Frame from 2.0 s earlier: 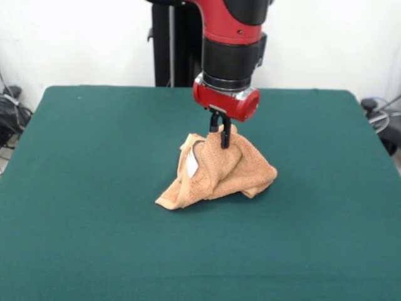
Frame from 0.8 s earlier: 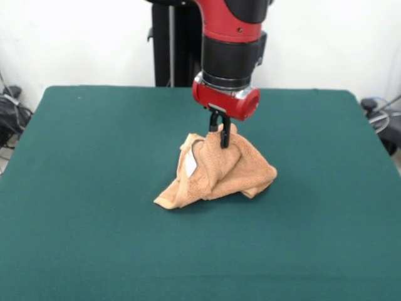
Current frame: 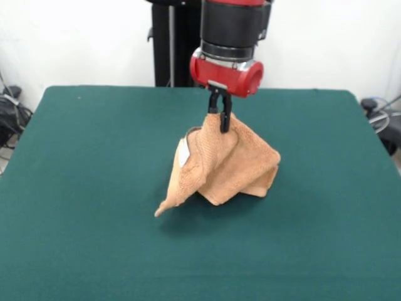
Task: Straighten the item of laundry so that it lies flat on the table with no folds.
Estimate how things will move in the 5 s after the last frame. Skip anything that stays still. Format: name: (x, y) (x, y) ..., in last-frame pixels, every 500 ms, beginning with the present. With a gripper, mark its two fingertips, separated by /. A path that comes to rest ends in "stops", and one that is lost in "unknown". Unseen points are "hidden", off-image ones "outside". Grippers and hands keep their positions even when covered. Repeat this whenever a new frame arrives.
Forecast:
orange towel: (221, 161) (225, 156) (233, 147) (242, 137) (252, 124) (259, 112) (262, 105) (262, 105) (262, 105) (261, 105) (253, 110)
gripper: (219, 131)/(217, 130) (221, 122)/(219, 122) (229, 111)/(226, 110) (235, 104)/(233, 103) (242, 83)/(240, 83) (250, 64)/(248, 64) (250, 63)/(248, 62) (250, 63)/(248, 62) (250, 63)/(248, 62) (250, 63)/(248, 62) (244, 66)/(242, 65)

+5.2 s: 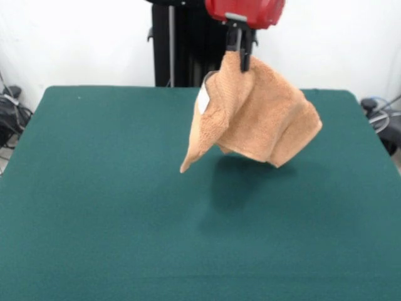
orange towel: (249, 112) (243, 120) (242, 123) (242, 124) (238, 124) (224, 125) (210, 131) (212, 148) stops
gripper: (238, 71)/(235, 70) (230, 84)/(228, 83) (228, 89)/(226, 89) (228, 89)/(226, 89) (226, 89)/(224, 89) (199, 90)/(197, 90) (184, 91)/(182, 90) (198, 97)/(179, 90) (199, 98)/(179, 90) (202, 96)/(181, 89) (228, 82)/(204, 76)

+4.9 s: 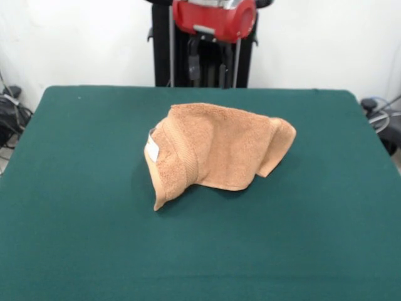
gripper: (216, 90)/(194, 84) (233, 79)/(207, 73) (229, 96)/(204, 90) (224, 103)/(199, 97) (220, 103)/(195, 96) (219, 103)/(195, 96) (207, 99)/(183, 92) (205, 98)/(181, 91) (220, 90)/(195, 84) (234, 74)/(207, 69) (235, 71)/(207, 66)

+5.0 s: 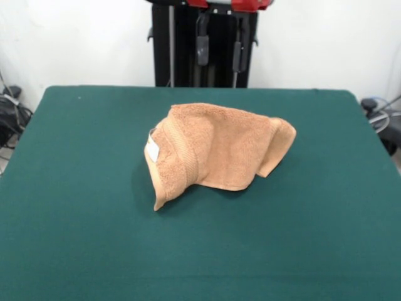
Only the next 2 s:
gripper: (235, 70)/(207, 65) (223, 86)/(198, 81) (201, 97)/(201, 97) (208, 98)/(208, 98) (211, 101)/(211, 101)

